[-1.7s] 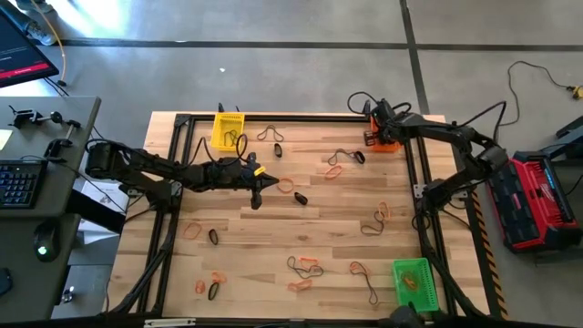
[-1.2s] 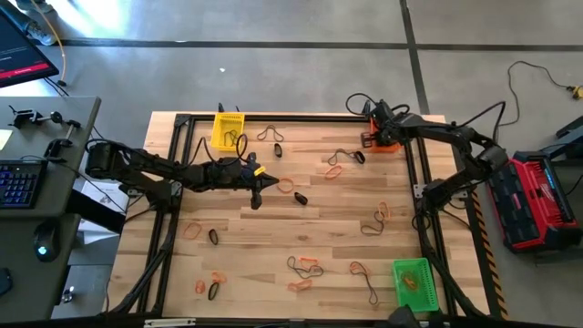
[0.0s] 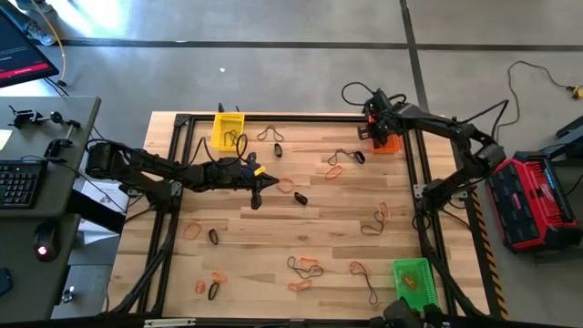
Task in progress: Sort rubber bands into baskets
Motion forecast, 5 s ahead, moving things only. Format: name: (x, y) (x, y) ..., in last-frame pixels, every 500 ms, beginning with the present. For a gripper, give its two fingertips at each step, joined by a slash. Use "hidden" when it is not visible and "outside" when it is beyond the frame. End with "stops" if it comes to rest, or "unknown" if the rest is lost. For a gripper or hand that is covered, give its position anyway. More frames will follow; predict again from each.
robot's left gripper: (279, 181)/(279, 181) (279, 182)/(279, 182) (278, 185)/(278, 185) (279, 209)/(279, 209) (275, 232)/(275, 232) (277, 244)/(277, 244) (296, 258)/(295, 259) (301, 255)/(297, 263) (306, 256)/(303, 263) (303, 257)/(303, 258) (307, 239)/(307, 239)
robot's right gripper: (373, 131)/(380, 130) (363, 126)/(364, 126) (336, 144)/(336, 144) (327, 169)/(327, 169) (327, 172)/(327, 172) (327, 172)/(327, 172) (325, 181)/(325, 181) (324, 180)/(324, 180) (323, 180)/(323, 180) (323, 181)/(323, 181) (323, 193)/(323, 192)

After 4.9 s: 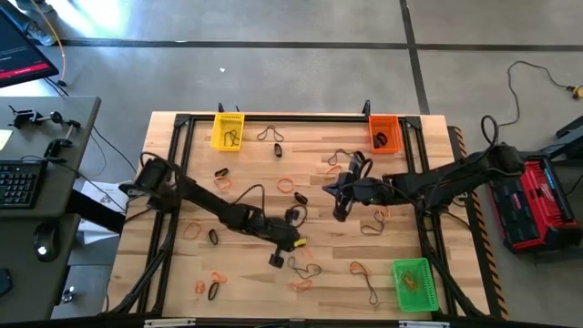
orange rubber band: (306, 252) (310, 239) (313, 227) (315, 221) (322, 224) hidden hidden hidden hidden hidden hidden
robot's left gripper: (306, 244)/(306, 244) (307, 225)/(307, 225) (310, 216)/(310, 216) (312, 216)/(312, 216) (312, 214)/(312, 219) (311, 218)/(311, 228) stops
robot's right gripper: (323, 189)/(323, 189) (321, 218)/(322, 212) (316, 232)/(318, 224) (317, 222)/(317, 219) (319, 223)/(319, 223) (340, 238)/(340, 238) (380, 274)/(380, 274) (412, 275)/(412, 275) (416, 275)/(416, 275) (416, 280)/(419, 276) (416, 283)/(418, 280)

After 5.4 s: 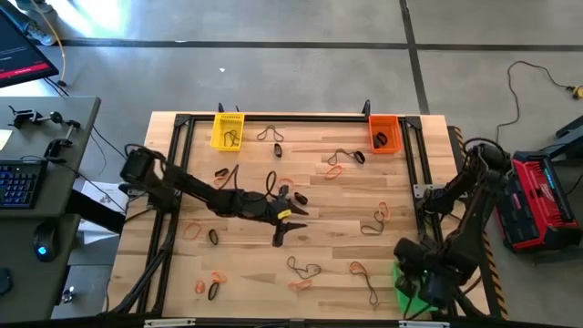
thin dark rubber band: (341, 156) (341, 156) (341, 156) (341, 156) (341, 156) (341, 156) (341, 156) (331, 161) (314, 170) (298, 179) (291, 183)
robot's left gripper: (309, 215)/(308, 225) (298, 211)/(297, 221) (292, 206)/(292, 212) (291, 205)/(291, 207) (286, 197)/(286, 197) (285, 196)/(285, 196) (285, 197)/(285, 197) (285, 197)/(285, 197) (284, 188)/(284, 190) (285, 178)/(288, 187) (288, 177)/(291, 187)
robot's right gripper: (397, 264)/(397, 263) (366, 236)/(366, 236) (331, 206)/(331, 206) (328, 169)/(328, 169) (340, 155)/(340, 154) (342, 151)/(347, 148) (339, 154)/(343, 150) (337, 152)/(337, 152) (315, 158)/(315, 158) (297, 173)/(297, 173) (292, 180)/(292, 180)

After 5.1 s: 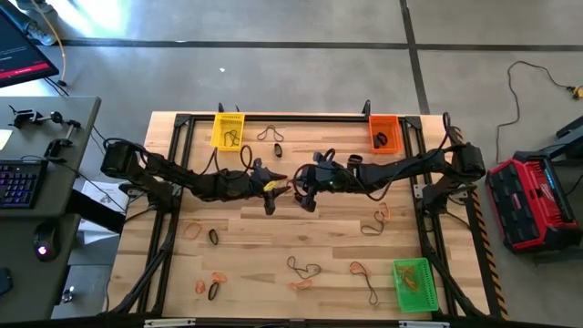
thin dark rubber band: (290, 184) (290, 184) (286, 180) (267, 159) hidden hidden hidden hidden hidden (231, 138) (231, 138)
robot's left gripper: (288, 178)/(291, 187) (289, 182)/(289, 183) (287, 180)/(287, 180) (253, 146)/(253, 146) (226, 126)/(226, 126) (228, 126)/(228, 126) (228, 127)/(229, 127) (226, 124)/(231, 127) (229, 121)/(235, 126) (241, 149)/(244, 156) (244, 187)/(244, 196)

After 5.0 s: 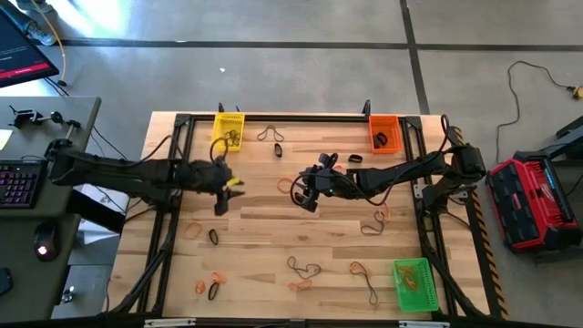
orange rubber band: (219, 277) (219, 277) (219, 278) (219, 279) (219, 281) hidden hidden hidden (286, 198) (288, 196) (291, 194)
robot's left gripper: (244, 185)/(244, 193) (235, 219)/(233, 228) (227, 236)/(223, 245) (224, 255)/(220, 264) (219, 268)/(214, 277) (218, 270)/(214, 279) (222, 257)/(222, 258) (255, 222)/(255, 222) (280, 199)/(280, 199) (289, 188)/(289, 188) (291, 187)/(291, 187)
robot's right gripper: (296, 183)/(299, 174) (296, 182)/(299, 174) (296, 182)/(299, 174) (296, 182)/(299, 174) (296, 182)/(299, 174) (296, 182)/(300, 174) (295, 184)/(299, 175) (290, 198)/(291, 188) (291, 204)/(293, 193) (293, 195)/(296, 185) (294, 192)/(296, 188)

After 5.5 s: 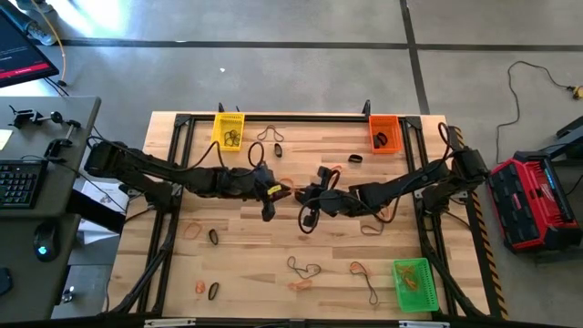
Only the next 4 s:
orange rubber band: (293, 192) (319, 199) hidden hidden hidden hidden hidden hidden hidden
robot's right gripper: (295, 190)/(295, 190) (315, 193)/(315, 193) (354, 233)/(354, 233) (400, 264)/(400, 264) (411, 281)/(411, 281) (412, 282)/(412, 282) (412, 284)/(412, 284) (417, 280)/(417, 280) (418, 279)/(418, 279)

